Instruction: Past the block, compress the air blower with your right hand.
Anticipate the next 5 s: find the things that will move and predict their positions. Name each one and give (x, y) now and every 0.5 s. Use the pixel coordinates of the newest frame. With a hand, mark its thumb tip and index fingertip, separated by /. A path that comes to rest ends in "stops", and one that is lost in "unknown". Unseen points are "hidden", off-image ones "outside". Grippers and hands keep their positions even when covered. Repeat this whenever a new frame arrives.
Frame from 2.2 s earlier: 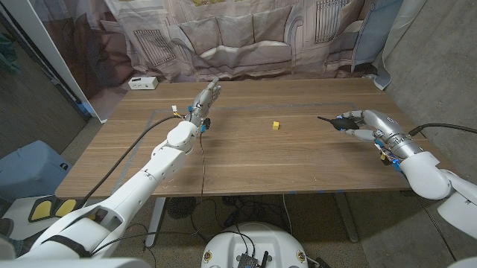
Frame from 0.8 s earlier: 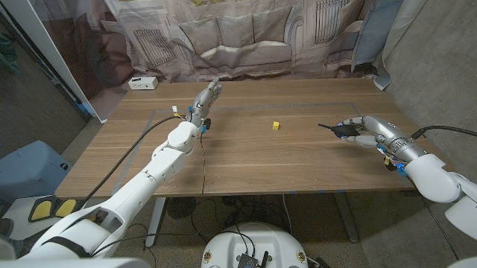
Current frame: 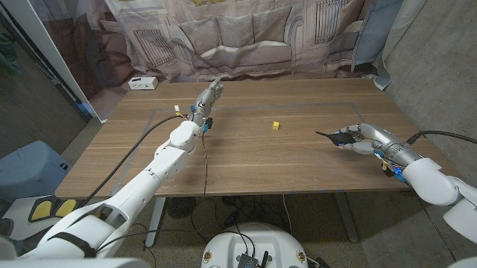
black rubber air blower: (339, 138) (336, 144) (334, 148) (333, 151) (334, 152) stops
right robot hand: (341, 147)/(335, 132) (336, 152)/(332, 137) (334, 156)/(330, 142) (333, 158)/(330, 145) (334, 160)/(330, 147) (334, 161)/(330, 148) stops

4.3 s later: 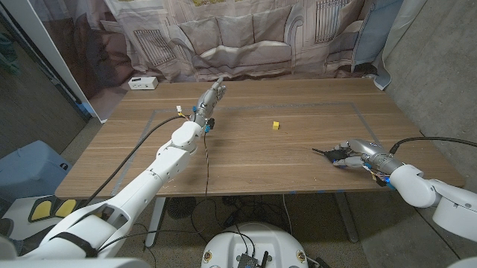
right robot hand: (333, 164)/(334, 148) (333, 164)/(333, 147) (332, 163)/(332, 146) (332, 163)/(331, 145) (331, 162)/(334, 141) (329, 160)/(333, 140) (329, 154)/(334, 134) (329, 147)/(334, 128) (327, 139)/(334, 121) (324, 130)/(333, 114) (322, 122)/(329, 108)

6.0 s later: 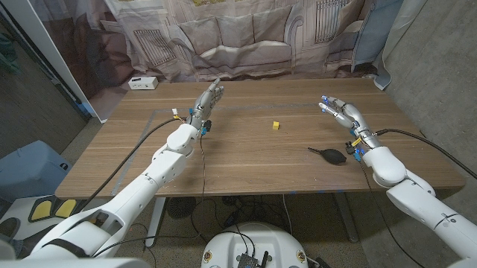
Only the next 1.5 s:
right robot hand: (319, 104)/(322, 97) (316, 103)/(319, 93) (313, 102)/(316, 90) (311, 101)/(315, 89)

